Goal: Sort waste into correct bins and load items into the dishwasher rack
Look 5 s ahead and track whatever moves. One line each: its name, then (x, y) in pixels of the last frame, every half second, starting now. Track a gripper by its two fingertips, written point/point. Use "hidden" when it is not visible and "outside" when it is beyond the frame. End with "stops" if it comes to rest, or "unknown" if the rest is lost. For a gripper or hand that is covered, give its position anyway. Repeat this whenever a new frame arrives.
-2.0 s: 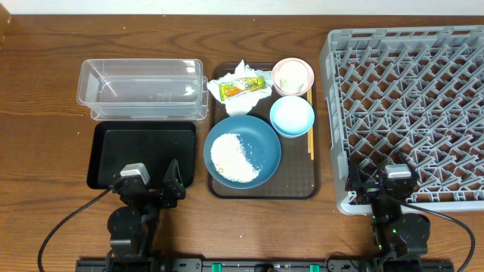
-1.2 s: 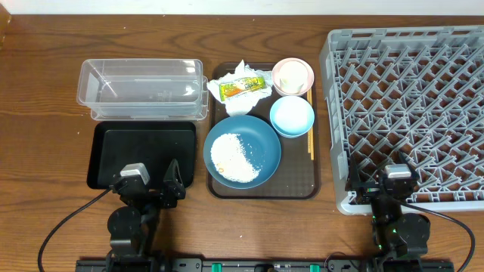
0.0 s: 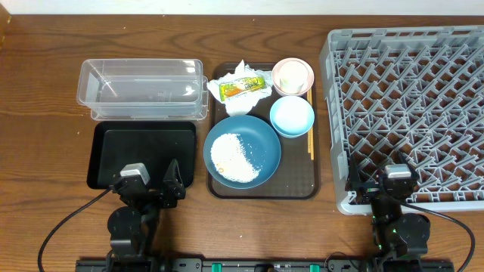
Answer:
robot's left gripper: (142, 166)/(175, 164) (142, 166)/(175, 164) (142, 166)/(175, 164) (142, 166)/(175, 164) (152, 168)/(184, 169) (155, 168)/(189, 166) (179, 150)/(180, 150) (217, 146)/(218, 146) (219, 117)/(243, 114) (222, 93)/(246, 91) (220, 74)/(239, 74)

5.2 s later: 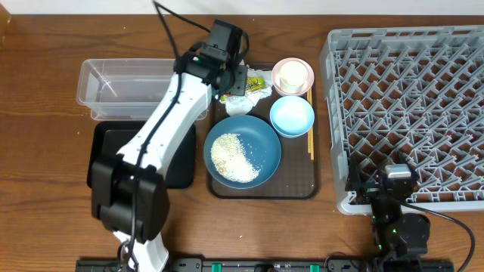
yellow-green snack wrapper: (242, 88) (242, 88) (242, 88) (242, 88) (242, 88) (242, 88) hidden (234, 93) stops
robot's left gripper: (224, 77)/(243, 80) (229, 85)/(247, 92) (238, 84)/(255, 94) (241, 87)/(255, 95) (240, 85)/(253, 93) (237, 91)/(243, 94) (238, 85)/(240, 86) (235, 79)/(239, 82) (234, 80)/(247, 86) (237, 87)/(249, 92) (236, 87)/(247, 92)

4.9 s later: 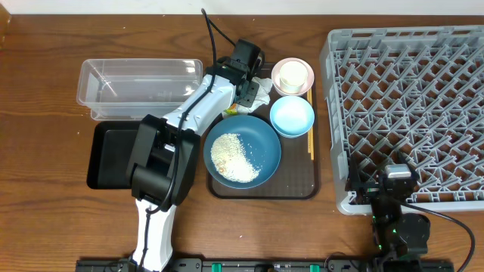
yellow-green snack wrapper: (234, 94) (234, 94) (234, 94) (233, 94) hidden (189, 36) hidden (153, 85) stops
robot's left gripper: (236, 87)/(247, 92) (236, 90)/(247, 94) (238, 90)/(245, 93) (240, 92)/(241, 92) (230, 59)/(231, 59) (168, 45)/(169, 45) (148, 66)/(154, 66) (160, 80)/(172, 79) (191, 78)/(212, 71) (222, 86)/(248, 81) (224, 90)/(251, 85)

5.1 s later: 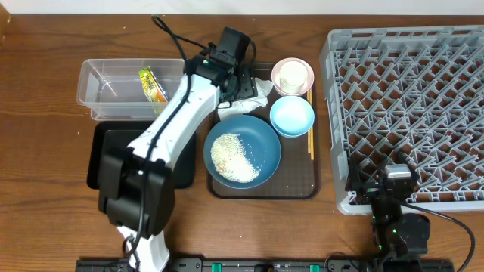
crumpled white napkin: (240, 92) (240, 92) (240, 92) (240, 92) (242, 93) (236, 72) (207, 50) (169, 70) (155, 84) (161, 87) (164, 88)
robot's left gripper: (226, 91)/(252, 85) (229, 93)/(255, 87) (226, 99)/(253, 93) (227, 100)/(249, 95) (235, 97)/(241, 96) (236, 69)/(237, 69) (200, 43)/(201, 43) (150, 67)/(151, 67) (150, 79)/(153, 77) (147, 82)/(158, 75) (145, 84)/(163, 73)

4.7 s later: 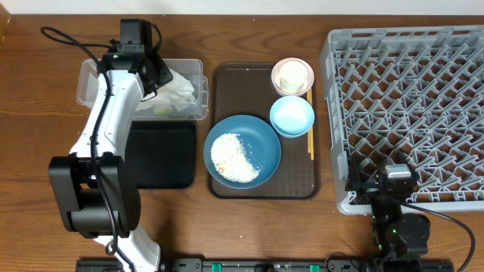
robot's left gripper: (144, 82)/(160, 72) (154, 88)/(160, 85) (187, 130)/(188, 129) (240, 164)/(252, 166) (275, 176)/(299, 188) (271, 157)/(293, 166) (272, 149)/(292, 155) (276, 159)/(294, 164) (273, 163)/(289, 168) (273, 166)/(285, 170) (273, 167)/(284, 170)

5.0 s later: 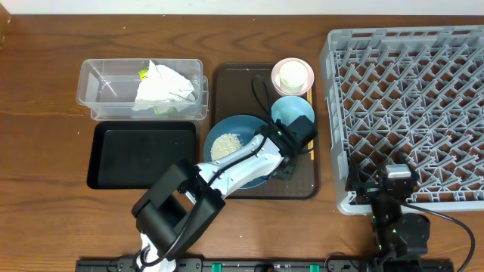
large dark blue plate: (242, 152) (242, 152) (242, 151) (240, 151) (233, 146) (198, 134) (175, 132) (171, 128) (157, 131) (141, 129) (141, 123)
pile of white rice: (232, 159) (232, 159) (232, 159) (231, 159) (231, 159) (197, 149) (172, 149) (163, 143) (151, 150) (135, 164) (138, 162)
robot's left gripper: (273, 167)/(284, 170) (273, 166)/(284, 170) (277, 167)/(283, 169) (279, 165)/(280, 166) (282, 157)/(283, 157) (240, 132)/(241, 132) (202, 119)/(203, 119) (181, 113)/(181, 113) (155, 116)/(156, 115) (132, 113)/(132, 112) (128, 110)/(128, 110)

